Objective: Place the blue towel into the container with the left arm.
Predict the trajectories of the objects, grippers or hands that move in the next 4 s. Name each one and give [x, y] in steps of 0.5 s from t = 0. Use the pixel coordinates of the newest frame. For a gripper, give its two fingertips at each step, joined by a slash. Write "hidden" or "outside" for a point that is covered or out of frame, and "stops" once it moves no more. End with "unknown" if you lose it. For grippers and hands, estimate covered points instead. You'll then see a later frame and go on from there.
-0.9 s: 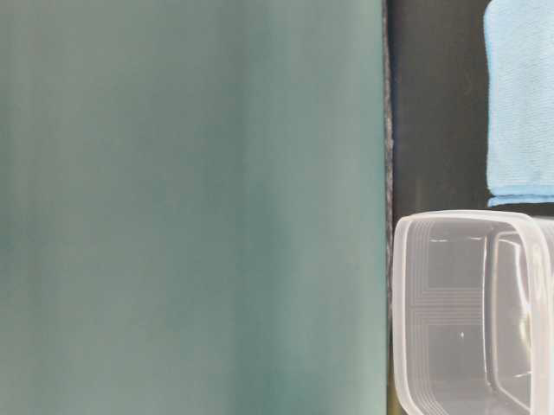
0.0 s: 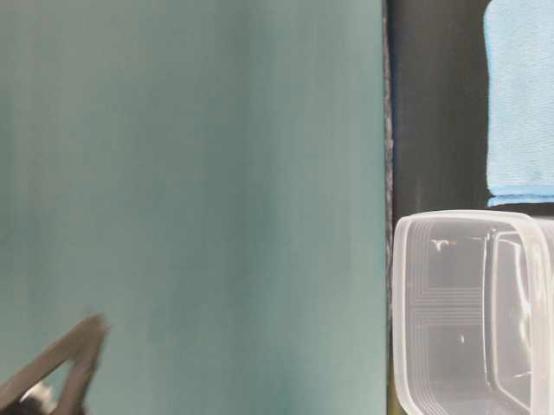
blue towel: [525, 99] [525, 99] [525, 99] [526, 99] [515, 114] [429, 196] [343, 278] [327, 316] [437, 317]
black robot gripper: [103, 323]/[97, 317] [254, 174]/[248, 168] [463, 78]/[456, 70] [552, 67]/[552, 56] [532, 92]/[527, 83] [425, 188]/[421, 181] [317, 284]/[314, 278] [293, 326]/[290, 321] [302, 340]/[292, 325]

